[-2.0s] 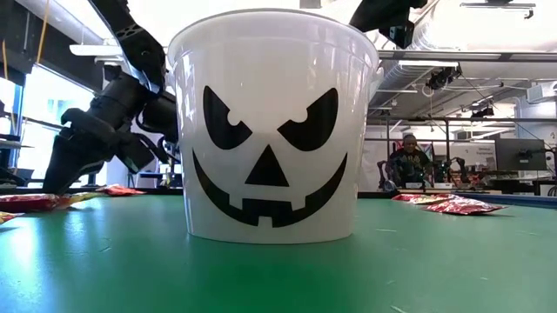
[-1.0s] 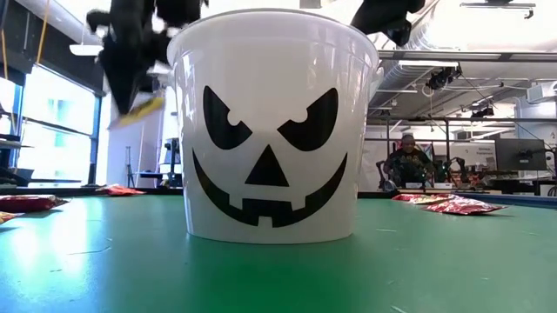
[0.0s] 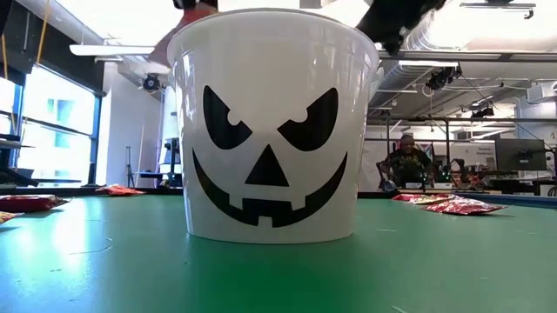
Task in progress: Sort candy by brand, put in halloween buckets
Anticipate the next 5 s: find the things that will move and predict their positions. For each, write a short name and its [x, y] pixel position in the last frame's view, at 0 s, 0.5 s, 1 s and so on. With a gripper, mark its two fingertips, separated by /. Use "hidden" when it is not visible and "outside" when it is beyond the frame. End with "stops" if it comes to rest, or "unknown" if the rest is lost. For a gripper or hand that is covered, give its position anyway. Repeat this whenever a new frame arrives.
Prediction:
white jack-o'-lantern bucket: [272, 123] [272, 123] [272, 123] [272, 123] [275, 123] [283, 123] [285, 123] [284, 124] [279, 125] stops
yellow candy packet: [184, 37] [252, 7] [261, 5] [272, 7] [278, 9] hidden hidden hidden hidden hidden hidden
robot's left gripper: outside outside outside outside outside [271, 41]/[273, 32] [304, 18]/[304, 11] [316, 83]/[316, 83] [294, 110]/[294, 110] outside outside
robot's right gripper: [345, 45]/[345, 45] [386, 43]/[386, 43] [399, 81]/[399, 81] [403, 75]/[403, 75] [402, 75]/[402, 75] [409, 94]/[409, 94] [412, 98]/[412, 98] [411, 99]/[411, 99] [410, 99]/[410, 99] [426, 129]/[429, 130] [429, 177]/[446, 180]

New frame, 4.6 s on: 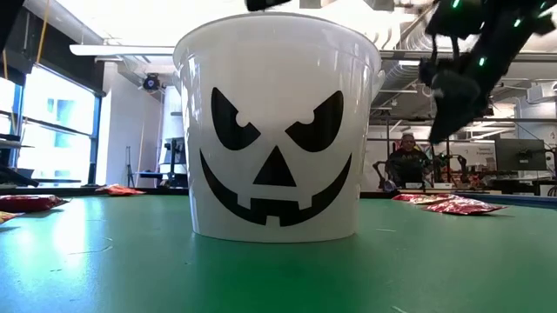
yellow and pink candy packet: [433, 200] [433, 200] [433, 199] [431, 191] [415, 152] [381, 70] [332, 14] [294, 9] hidden hidden hidden
robot's right gripper: [429, 144]/[434, 145] [430, 181]/[449, 183] [444, 209]/[461, 208] [449, 204]/[450, 204] [415, 140]/[415, 140] [377, 41]/[377, 41] [320, 1]/[320, 1] [267, 35]/[267, 35] [271, 64]/[274, 67] [260, 13]/[291, 54] [338, 54]/[338, 54]

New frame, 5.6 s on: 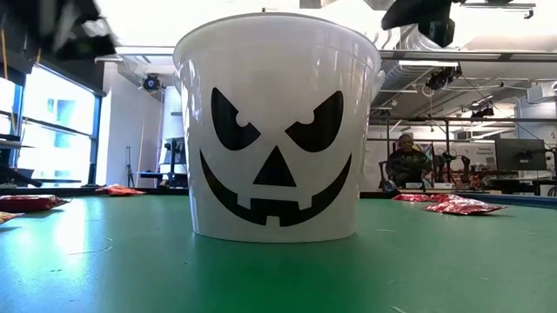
yellow candy packet: [4, 217] [4, 217] [4, 217] [3, 215] [3, 195] hidden hidden [265, 2] hidden hidden hidden
robot's left gripper: [44, 29]/[36, 17] outside outside outside outside outside outside outside [243, 32]/[243, 28] [243, 20]/[246, 1] outside
robot's right gripper: [382, 27]/[382, 27] [378, 28]/[378, 28] [379, 28]/[379, 28] [380, 31]/[380, 31] [379, 33]/[379, 33] [381, 36]/[381, 36] [381, 36]/[381, 36] [382, 34]/[382, 34] [386, 36]/[386, 37] [419, 61]/[425, 76] [455, 154]/[474, 162]

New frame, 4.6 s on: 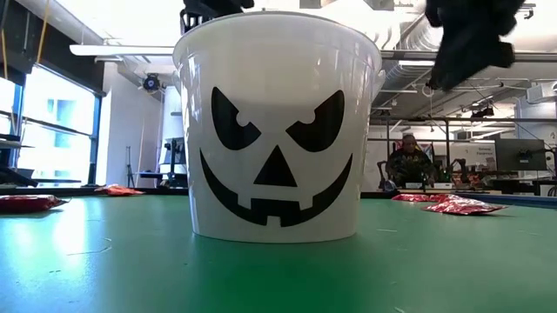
shiny red candy packet: [464, 207] [464, 207] [460, 207] [451, 206] [419, 180] [386, 142] hidden hidden hidden hidden hidden
robot's left gripper: [246, 13]/outside outside outside outside outside outside outside outside outside outside [125, 27]/[125, 27]
robot's right gripper: [433, 78]/[443, 91] [452, 165]/[472, 172] [453, 194]/[467, 197] [451, 206]/[457, 207] [423, 193]/[423, 193] [353, 97]/[353, 97] [279, 98]/[279, 98] [272, 151]/[272, 151] [269, 160]/[269, 160] [258, 145]/[268, 149] [253, 78]/[254, 79]

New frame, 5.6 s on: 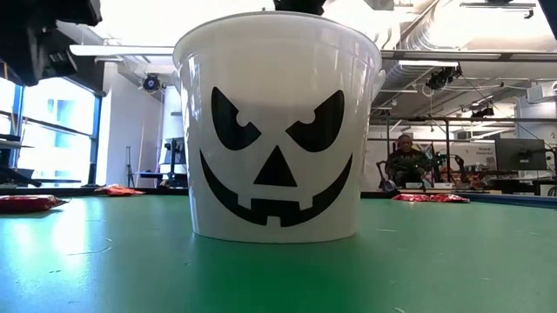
dark red candy packet: [28, 203] [28, 203] [28, 203] [28, 203] [19, 199] [10, 193] [17, 150] [69, 88] [139, 43] hidden hidden
robot's left gripper: [29, 72]/[29, 72] outside outside outside outside outside outside [20, 83]/[20, 83] [165, 43]/[165, 43] [256, 38]/[256, 38] [258, 82]/[258, 81]
robot's right gripper: [270, 52]/[270, 52] [269, 55]/[269, 55] [345, 52]/[345, 52] [349, 52]/[349, 52] stops

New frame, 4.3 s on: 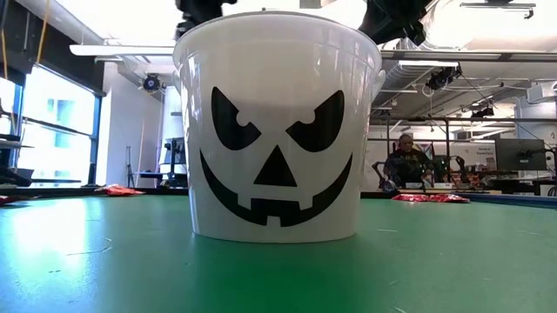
robot's left gripper: [227, 40]/[227, 40] [271, 43]/[271, 43] [258, 109]/[258, 109] [254, 142]/[254, 142] [273, 143]/[273, 143] [270, 155]/[271, 154] [270, 142]/[273, 140] [263, 78]/[266, 75] [180, 21]/[172, 10] outside outside

